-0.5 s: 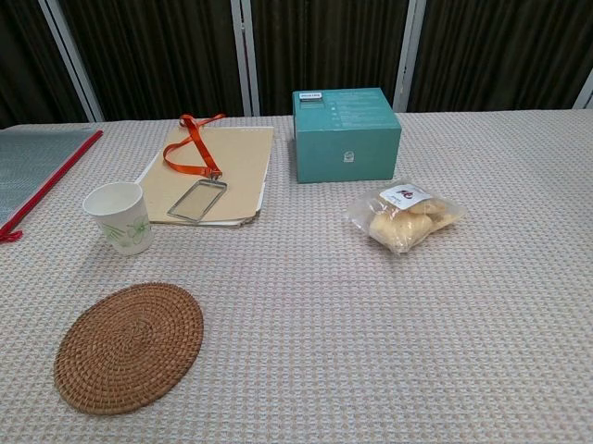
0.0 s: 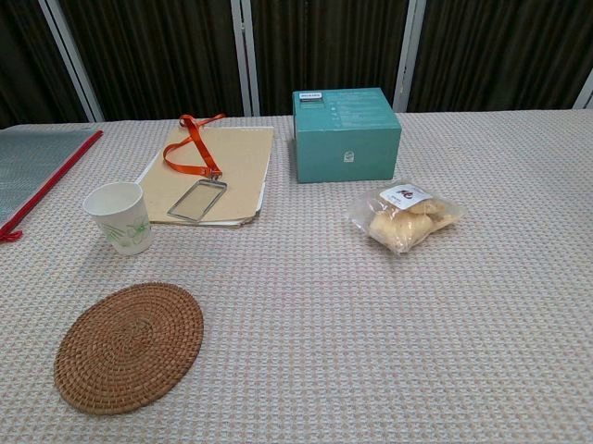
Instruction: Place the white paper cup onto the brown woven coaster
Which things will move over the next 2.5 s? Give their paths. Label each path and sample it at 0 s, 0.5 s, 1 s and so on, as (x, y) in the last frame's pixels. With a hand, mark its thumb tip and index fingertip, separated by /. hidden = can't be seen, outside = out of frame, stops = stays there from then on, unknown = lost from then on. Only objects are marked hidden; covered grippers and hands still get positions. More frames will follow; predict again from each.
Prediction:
white paper cup: (120, 217) (120, 217) (120, 221) (105, 206) (81, 273) (89, 314)
robot hand: outside (96, 243)/(138, 154) (124, 245)/(146, 198) (110, 234)/(137, 181) (80, 306)/(125, 245) (87, 350)/(135, 285)

